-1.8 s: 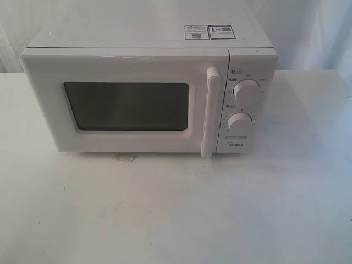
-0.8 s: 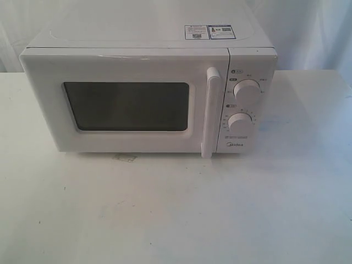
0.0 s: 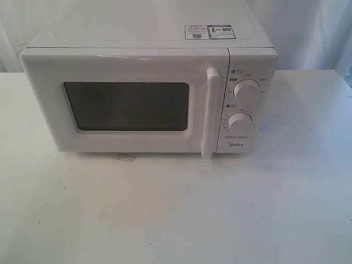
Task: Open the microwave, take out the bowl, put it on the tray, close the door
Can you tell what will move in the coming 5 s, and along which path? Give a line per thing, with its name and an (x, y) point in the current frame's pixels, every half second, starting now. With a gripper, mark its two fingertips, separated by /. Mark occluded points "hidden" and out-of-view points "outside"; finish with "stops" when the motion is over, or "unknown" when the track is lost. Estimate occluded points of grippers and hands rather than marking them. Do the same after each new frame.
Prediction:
white microwave door: (127, 101) (127, 101) (127, 101) (127, 101) (127, 101) (126, 101) (126, 101) (126, 101) (125, 101) (126, 104) (125, 108)
right gripper: outside (345, 114)/(347, 123) (217, 130)/(218, 140) (219, 109)/(206, 124) (219, 92)/(196, 111) (213, 90)/(193, 109) (206, 88)/(189, 107) (205, 88)/(188, 106) (204, 91)/(189, 105) (201, 94)/(193, 103) (200, 95)/(194, 104)

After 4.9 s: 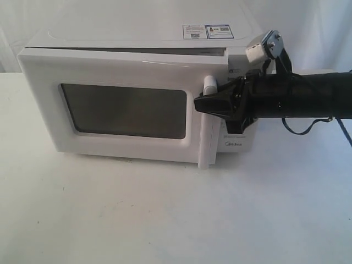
white microwave door: (126, 106) (122, 115) (118, 125) (113, 134) (108, 142) (72, 162) (41, 168) (35, 167) stops
right gripper: (200, 95)/(195, 104) (199, 93)/(193, 105) (197, 90)/(192, 106) (192, 103)/(188, 119) (182, 138)/(180, 148) (123, 183)/(122, 190) (97, 182)/(98, 189) (136, 131)/(132, 147) (175, 80)/(167, 107) (162, 74)/(157, 104) (157, 75)/(154, 98)

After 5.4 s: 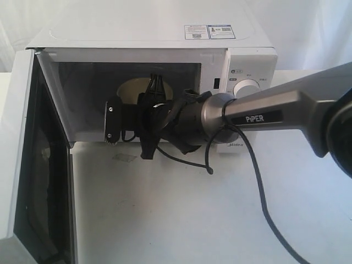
cream bowl: (145, 98) (148, 91) (152, 101) (160, 116) (196, 123) (123, 205) (216, 189) (264, 177) (248, 173) stops
right gripper: (157, 75)/(155, 89) (157, 80)/(156, 84) (167, 87)/(164, 92) (184, 99)/(180, 106) (224, 108)/(219, 115) (168, 178)/(164, 187) (232, 170)/(229, 177) (264, 162)/(261, 168) (251, 155)/(247, 162) (251, 148)/(242, 163) (252, 140)/(235, 160)

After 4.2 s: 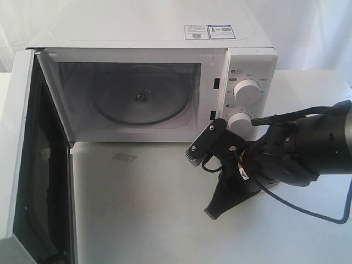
right gripper: (251, 153)/(245, 164) (252, 145)/(239, 162) (252, 137)/(233, 159) (253, 129)/(227, 157) outside outside outside outside outside outside outside

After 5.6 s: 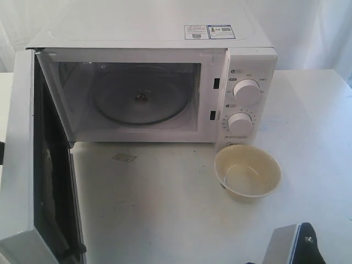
white microwave door: (39, 168) (66, 165) (103, 148) (123, 123) (128, 109) (127, 107) (127, 108) (128, 108) (128, 108) (127, 107) (127, 104)
right gripper: outside (205, 237)/(200, 252) (237, 213)/(228, 234) (229, 227)/(222, 248) (227, 231)/(221, 252) (223, 236)/(216, 254) (201, 260)/(195, 263) (123, 135)/(114, 141) (174, 89)/(168, 90) (186, 87)/(180, 87) (190, 87)/(183, 87)
left gripper: (4, 145)/(2, 160) (34, 131)/(35, 142) (60, 114)/(59, 123) (73, 91)/(72, 99) (79, 82)/(79, 90) (83, 80)/(83, 88) (74, 82)/(74, 92) (47, 101)/(49, 112) (52, 102)/(54, 114) (53, 110)/(55, 121) (52, 110)/(55, 122)

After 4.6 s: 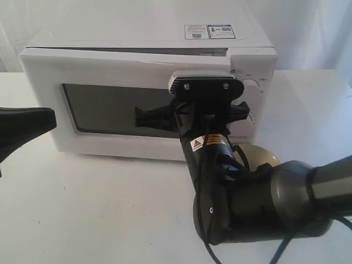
right gripper: (189, 87)/(182, 87) (190, 87)/(183, 87) (191, 88)/(185, 88) (193, 104)/(186, 104) (195, 107)/(188, 107) stops
left gripper: (53, 111)/(56, 123) (52, 110)/(55, 122) (51, 109)/(54, 121) (49, 106)/(52, 118) (50, 107)/(53, 118) (42, 103)/(45, 114) outside outside outside outside outside

